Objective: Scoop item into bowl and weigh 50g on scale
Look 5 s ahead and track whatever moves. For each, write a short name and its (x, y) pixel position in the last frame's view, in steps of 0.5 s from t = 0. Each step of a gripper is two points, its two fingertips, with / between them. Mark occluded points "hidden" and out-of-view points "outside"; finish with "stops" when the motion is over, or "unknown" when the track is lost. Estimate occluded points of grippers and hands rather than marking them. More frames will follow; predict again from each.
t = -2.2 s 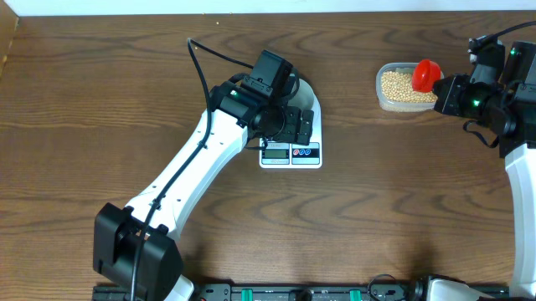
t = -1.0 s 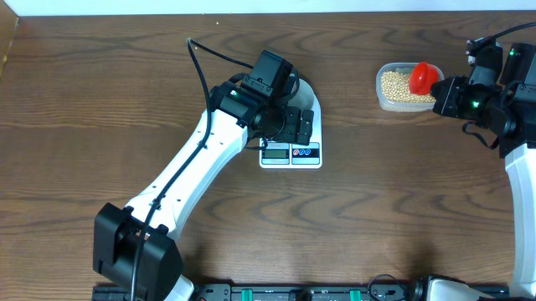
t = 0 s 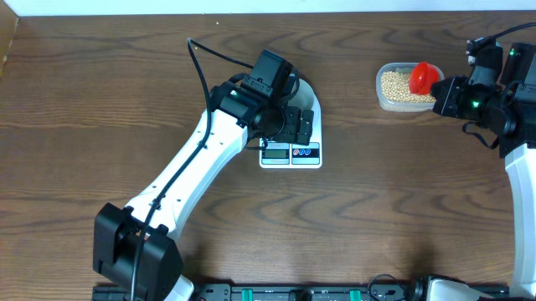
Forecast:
robot's left gripper: (271, 126)/(310, 132) (271, 126)/(310, 132) (271, 126)/(310, 132) (271, 126)/(310, 132) (271, 126)/(310, 132) (271, 126)/(310, 132) (271, 126)/(310, 132) (279, 124)/(302, 127) (298, 133)/(300, 133) (302, 151)/(303, 152) (300, 156)/(302, 156)

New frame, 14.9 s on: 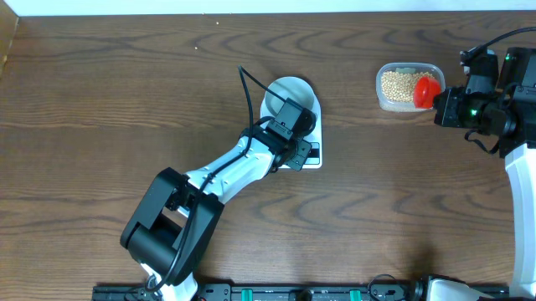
robot's left gripper: (295, 148)/(296, 149) (298, 148)/(299, 149) (297, 149)/(298, 150) (296, 149)/(297, 150) (295, 150)/(296, 150) (295, 150)/(296, 150) (293, 149)/(294, 149) (294, 151)/(295, 152) (297, 126)/(298, 126) (279, 132)/(280, 132) (276, 136)/(277, 137)

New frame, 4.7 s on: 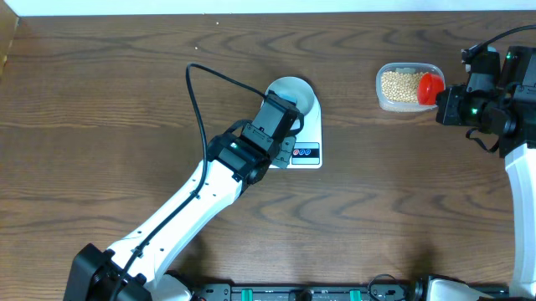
red measuring scoop: (431, 89) (431, 88) (431, 88) (431, 88) (431, 88) (432, 87) (438, 70) (436, 69) (430, 83) (420, 87) (412, 89)
robot's left gripper: (275, 135)/(276, 135) (277, 138)/(278, 139) (258, 134)/(259, 135) (254, 136)/(260, 138) (240, 132)/(274, 144) stops
robot's right gripper: (438, 97)/(438, 97) (438, 96)/(438, 96) (439, 96)/(439, 96) (438, 96)/(438, 96) (439, 96)/(439, 96) (439, 96)/(439, 96) (456, 61)/(456, 61) (440, 75)/(440, 75) (437, 83)/(437, 83) (418, 90)/(418, 90) (416, 90)/(416, 90)

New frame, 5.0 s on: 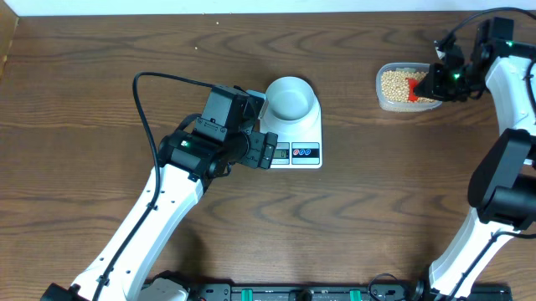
red measuring scoop: (412, 89) (409, 88) (405, 87) (412, 84) (418, 82) (425, 79) (419, 72) (390, 69) (355, 75) (325, 84) (304, 87)
robot's right gripper: (416, 90)/(416, 90) (421, 89)/(421, 89) (416, 89)/(416, 89) (432, 89)/(432, 89) (439, 87)/(439, 87) (450, 86)/(450, 86) (449, 79)/(449, 79) (413, 74)/(413, 74) (374, 79)/(374, 79) (347, 81)/(347, 81) (319, 85)/(319, 85)

